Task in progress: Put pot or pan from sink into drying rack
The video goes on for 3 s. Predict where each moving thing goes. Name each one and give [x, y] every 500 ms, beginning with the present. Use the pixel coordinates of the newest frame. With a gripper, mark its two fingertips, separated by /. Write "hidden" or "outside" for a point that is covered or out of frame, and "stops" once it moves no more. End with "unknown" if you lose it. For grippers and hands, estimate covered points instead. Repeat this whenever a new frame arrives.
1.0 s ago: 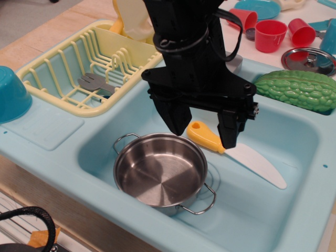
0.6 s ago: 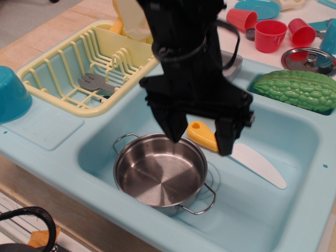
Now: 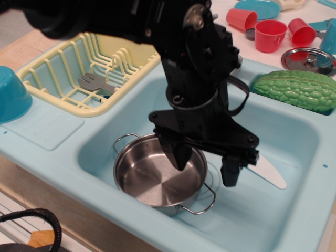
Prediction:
silver metal pot: [162, 174] [162, 172] [166, 163] [169, 161] [170, 150] [163, 115] [144, 89]
black robot gripper: [181, 170]/[229, 185] [187, 178]/[229, 191] [195, 178]/[217, 188] [200, 173]/[212, 182] [204, 162]/[217, 170] [201, 130]/[214, 139] [181, 101]/[194, 109]

